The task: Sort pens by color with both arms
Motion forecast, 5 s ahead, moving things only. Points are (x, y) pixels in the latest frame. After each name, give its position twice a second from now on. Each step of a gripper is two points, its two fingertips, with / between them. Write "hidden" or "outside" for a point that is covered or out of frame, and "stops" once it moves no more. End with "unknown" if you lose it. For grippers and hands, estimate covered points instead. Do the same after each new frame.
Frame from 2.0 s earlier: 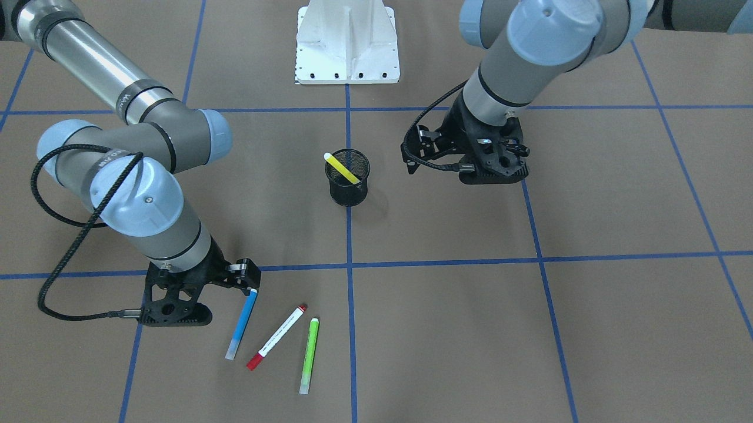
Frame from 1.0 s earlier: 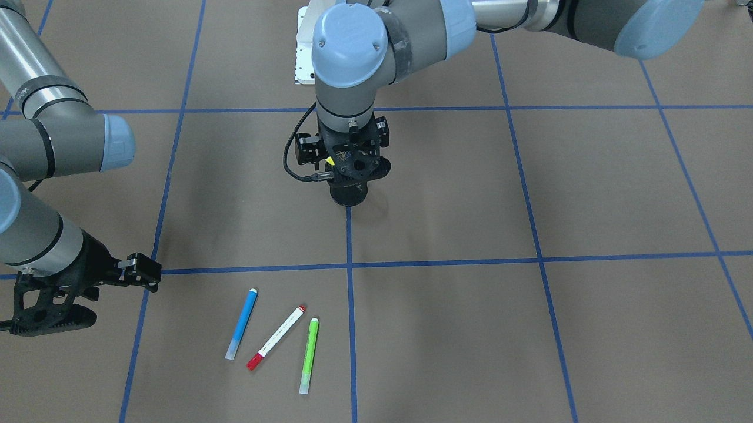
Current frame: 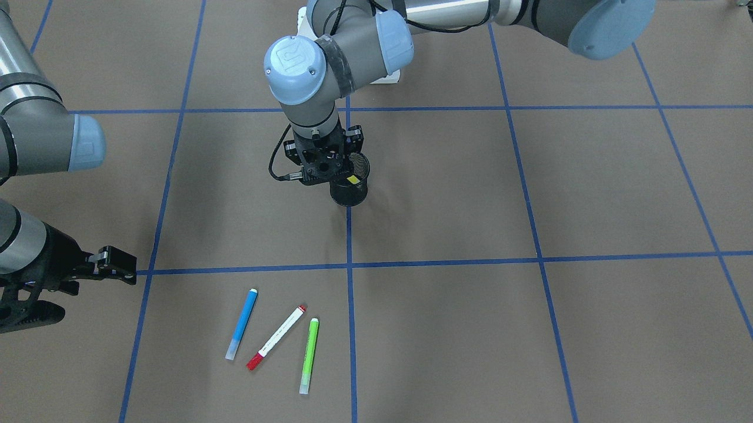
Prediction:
yellow highlighter pen: (345, 172) (344, 175) (344, 177) (346, 164) (348, 151) (352, 162) (358, 198) (361, 236) (357, 283) (353, 329) (351, 357)
robot's left gripper: (347, 160)/(318, 166) (340, 158)/(321, 162) (336, 159)/(325, 161) (336, 154)/(327, 156) (339, 136)/(330, 138) (364, 109)/(354, 110) (369, 138)/(359, 137) (371, 229)/(361, 227) (362, 305)/(352, 303) (356, 329)/(345, 327) (366, 325)/(325, 318)
robot's right gripper: (133, 279)/(80, 290) (134, 280)/(80, 290) (134, 280)/(81, 290) (135, 279)/(81, 290) (136, 279)/(82, 290) (136, 279)/(82, 290) (136, 279)/(83, 290) (139, 278)/(86, 289) (143, 277)/(91, 288) stops

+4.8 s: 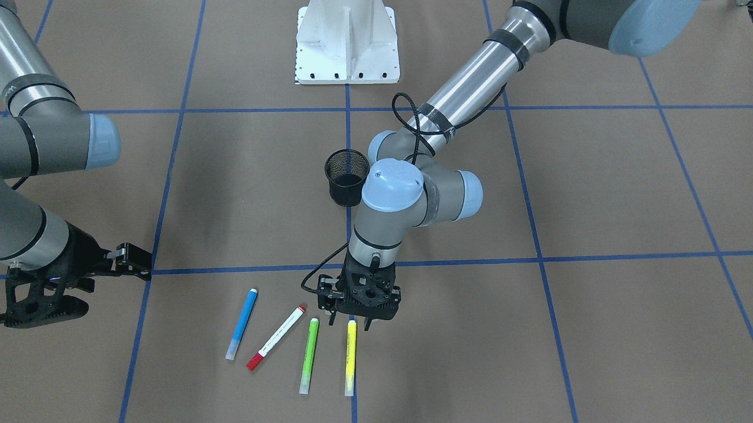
robot's left gripper: (362, 328)/(335, 323) (375, 308)/(327, 300) (447, 261)/(399, 252) (602, 222)/(547, 208) outside/(709, 191) outside outside outside outside outside outside
robot's right gripper: (148, 276)/(95, 287) (143, 275)/(90, 287) (81, 271)/(25, 286) outside outside outside outside outside outside outside outside

